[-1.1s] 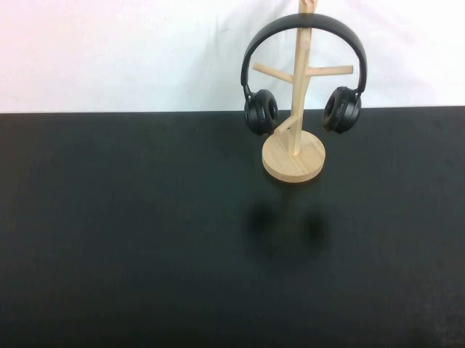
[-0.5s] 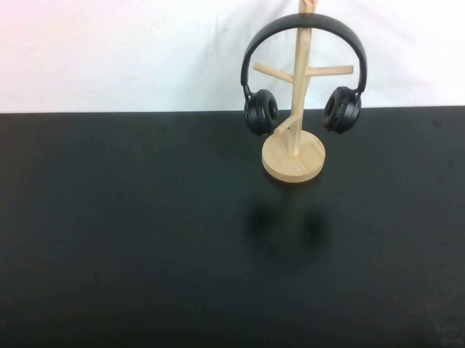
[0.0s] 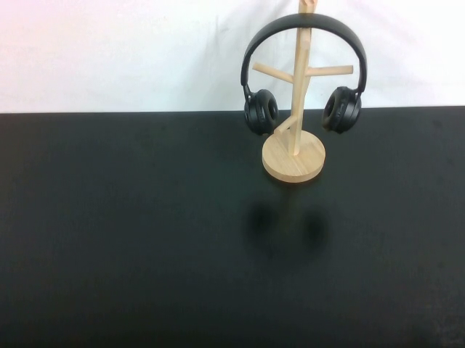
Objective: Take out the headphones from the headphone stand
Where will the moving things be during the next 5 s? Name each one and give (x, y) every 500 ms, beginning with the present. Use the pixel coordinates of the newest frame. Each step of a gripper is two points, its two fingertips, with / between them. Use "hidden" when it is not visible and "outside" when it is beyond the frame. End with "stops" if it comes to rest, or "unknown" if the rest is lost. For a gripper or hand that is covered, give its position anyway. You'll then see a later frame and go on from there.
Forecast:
black headphones: (304, 74) (304, 74) (304, 74) (304, 74) (304, 74) (304, 74) (304, 74) (297, 73) (291, 93) (280, 139) (252, 236)
robot's left gripper: outside outside outside (54, 172)/(54, 172) (205, 82)/(216, 94) (220, 38)/(248, 68) (242, 5)/(269, 34) (252, 16)/(265, 29) (264, 28)/(267, 32) (232, 110)/(236, 113) (216, 211)/(219, 213)

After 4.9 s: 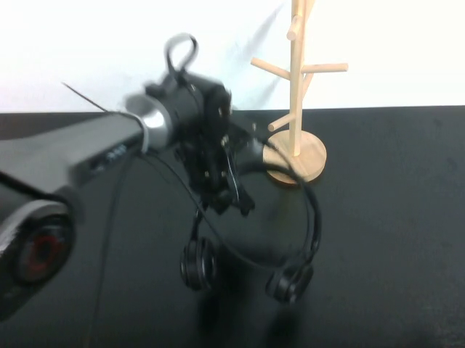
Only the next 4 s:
black headphones: (251, 233) (255, 249) (257, 257) stops
robot's left gripper: (217, 199)/(220, 201) (218, 220)/(221, 223) (209, 201)/(225, 212) (215, 112)/(215, 112) (110, 164)/(111, 164) (57, 234)/(57, 234) outside outside outside

